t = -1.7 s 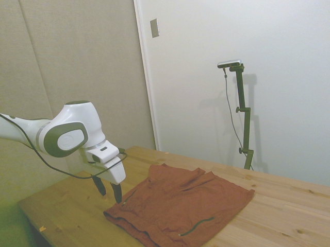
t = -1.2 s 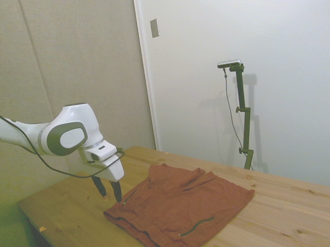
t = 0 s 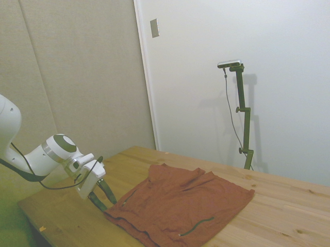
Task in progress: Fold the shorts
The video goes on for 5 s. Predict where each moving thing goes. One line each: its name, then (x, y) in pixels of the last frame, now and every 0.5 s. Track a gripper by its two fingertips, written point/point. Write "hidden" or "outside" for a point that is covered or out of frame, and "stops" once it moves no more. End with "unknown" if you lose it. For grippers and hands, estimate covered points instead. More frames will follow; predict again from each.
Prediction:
gripper: (114, 201)/(107, 210) (120, 203)/(113, 212) (120, 204)/(114, 212) (119, 209)/(116, 214) (118, 212)/(118, 213) (118, 202)/(118, 202) (128, 194)/(128, 194) (135, 198)/(135, 198) (140, 200)/(140, 200) (146, 214)/(146, 214) (156, 234)/(154, 231)

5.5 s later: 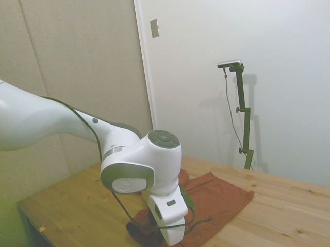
gripper: (160, 240)/(153, 227) (151, 224)/(138, 209) (127, 200)/(116, 202) (136, 180)/(128, 193) (138, 183)/(130, 194) (146, 180)/(138, 191) (146, 182)/(140, 191) (145, 186)/(142, 190) (144, 188)/(144, 188) (148, 183)/(148, 183) (161, 163)/(161, 163)

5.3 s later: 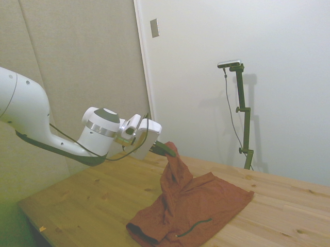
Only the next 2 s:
rust-red shorts: (190, 207) (192, 207) (194, 209) (195, 211) (195, 213)
gripper: (174, 155)/(174, 155) (191, 151)/(191, 151) (214, 157)/(214, 157) (233, 163)/(230, 163) (186, 167)/(177, 165)

